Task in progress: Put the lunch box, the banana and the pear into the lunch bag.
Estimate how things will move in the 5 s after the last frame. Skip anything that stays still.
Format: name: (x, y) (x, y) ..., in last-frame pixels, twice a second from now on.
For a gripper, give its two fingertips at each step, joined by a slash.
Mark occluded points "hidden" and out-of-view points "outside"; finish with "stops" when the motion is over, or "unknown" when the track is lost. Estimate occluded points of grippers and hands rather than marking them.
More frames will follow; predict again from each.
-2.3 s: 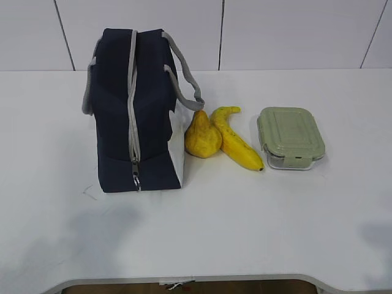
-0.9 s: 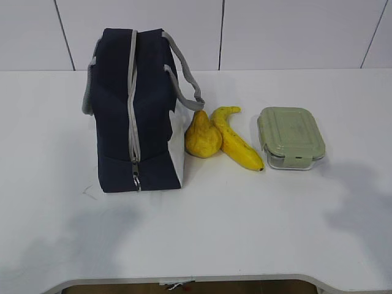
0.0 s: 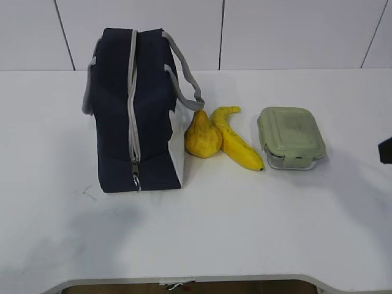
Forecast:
glass lunch box with green lid: (291, 138) (291, 138) (291, 138) (291, 138) (291, 138) (291, 138) (291, 138) (291, 138) (291, 138) (287, 138) (282, 138)
robot's right gripper: (379, 153)/outside (329, 121)/(349, 121) (326, 112)/(338, 121) (349, 109)/(359, 120) (345, 108)/(365, 127) (338, 113)/(356, 130) (322, 120)/(337, 137) (311, 126)/(325, 143) (302, 126)/(315, 143) (291, 129)/(304, 146) (292, 130)/(302, 143)

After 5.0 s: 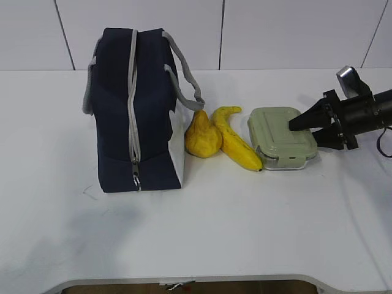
glass lunch box with green lid: (282, 138) (281, 138) (283, 137) (288, 133) (288, 103) (264, 67) (236, 31) (203, 24) (185, 24) (181, 13) (178, 17)
robot's left gripper: outside outside outside outside outside outside outside (19, 70)/(35, 64) (85, 58)/(98, 53) (103, 76)/(110, 74) (108, 62)/(109, 61)
robot's right gripper: (292, 130)/(303, 144) (293, 131)/(301, 142) (294, 130)/(302, 142) (299, 125)/(309, 137) (303, 92)/(313, 106) (288, 50)/(296, 67) (251, 16)/(259, 35) (216, 5)/(225, 27) (203, 3)/(213, 24) outside/(211, 17) outside/(209, 13)

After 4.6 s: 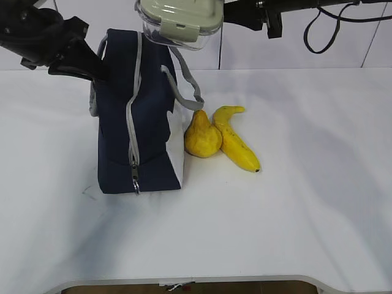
navy lunch bag: (139, 113) (135, 102) (126, 98) (133, 96) (139, 95) (137, 99) stops
glass lunch box with green lid: (179, 9) (178, 20) (182, 57) (168, 74) (155, 90) (149, 98) (147, 102) (146, 103) (146, 103) (145, 104) (144, 107)
robot's left gripper: (106, 76)/(107, 75) (110, 43)/(111, 42) (114, 33)/(115, 33) (145, 29)/(146, 29) (141, 29)/(142, 29) (142, 42)/(143, 42) (145, 49)/(146, 48) stops
robot's right gripper: outside/(211, 13) outside/(208, 19) (205, 58)/(217, 71) (178, 66)/(191, 78) (162, 78)/(176, 88) (163, 97)/(176, 106) (161, 99)/(174, 110) (162, 103)/(175, 114) (163, 107)/(177, 118) (161, 106)/(177, 120) (158, 109)/(175, 122)

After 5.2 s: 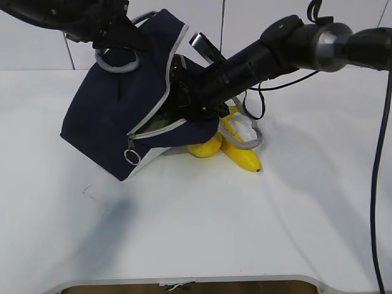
navy lunch bag: (138, 99) (136, 96) (134, 94) (130, 93) (128, 93) stops
glass lunch box with green lid: (144, 108) (143, 108) (142, 110) (139, 110) (137, 110) stops
yellow banana: (235, 140) (235, 140) (235, 140) (235, 140) (235, 140) (235, 140) (235, 140) (235, 140) (235, 141) (250, 130) (258, 98)
robot's left gripper: (146, 44)/(147, 44) (138, 39)/(139, 39) (128, 33)/(128, 32) (112, 32)/(113, 31) (106, 32)/(107, 31) (102, 32)/(103, 32) stops
robot's right gripper: (160, 111)/(178, 122) (179, 88)/(200, 94) (217, 78)/(242, 78) (245, 113)/(270, 110) (250, 133)/(273, 126) (238, 142)/(259, 135) (230, 147)/(250, 140) (228, 153)/(248, 147) (233, 156)/(245, 153) (250, 158)/(262, 154) (263, 118)/(276, 113)

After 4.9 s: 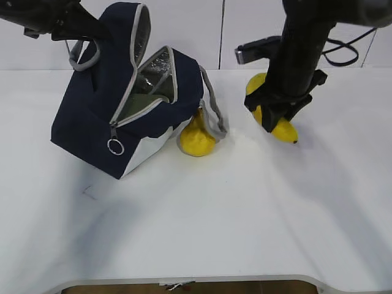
navy lunch bag: (126, 93) (128, 91) (132, 88) (129, 87) (129, 87) (128, 87) (120, 89) (108, 92) (105, 94) stops
yellow banana: (269, 109) (205, 44) (174, 53) (147, 69) (143, 76) (143, 84) (134, 83) (120, 77) (116, 76) (112, 78) (111, 78)
robot's left gripper: (103, 33)/(104, 32) (108, 26)/(108, 26) (112, 18)/(113, 18) (113, 19)/(113, 18) (113, 19)/(113, 19) (112, 19)/(112, 18) (90, 19)/(90, 18) (75, 38)/(76, 38) (69, 47)/(70, 47) stops
robot's right gripper: (267, 126)/(280, 121) (204, 59)/(217, 61) (171, 65)/(183, 70) (140, 81)/(152, 84) (133, 87)/(153, 93) (138, 77)/(162, 82) (199, 72)/(226, 66) (217, 105)/(243, 98) (214, 114)/(240, 107) (193, 115)/(219, 111) (187, 117)/(211, 112)

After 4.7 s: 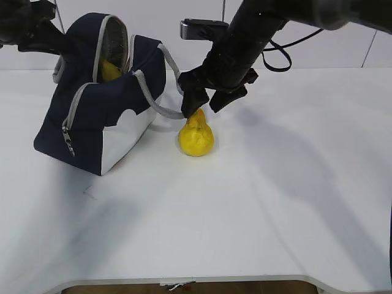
navy lunch bag: (102, 96) (102, 96) (102, 96) (102, 96) (102, 96) (103, 96) (108, 94) (111, 94) stops
yellow banana: (111, 78) (111, 78) (111, 78) (111, 78) (111, 79) (112, 79) hidden hidden (127, 77) stops
yellow pear: (196, 134) (196, 134) (196, 134) (197, 134) (195, 107) (185, 50) (152, 60) (140, 76) (144, 86) (145, 87) (149, 87)
robot's left gripper: (69, 48)/(69, 47) (69, 48)/(69, 48) (69, 49)/(69, 48) (69, 49)/(69, 48) (69, 49)/(69, 48) (71, 49)/(71, 48) (81, 46)/(82, 45) (84, 42)/(84, 42) stops
robot's right gripper: (187, 113)/(212, 108) (188, 120)/(211, 113) (187, 119)/(210, 113) (192, 118)/(205, 115) (195, 105)/(207, 102) (184, 31)/(197, 29) (141, 27)/(153, 29) (129, 42)/(151, 47) (158, 41)/(184, 43) (173, 71)/(197, 75) (171, 90)/(186, 93)

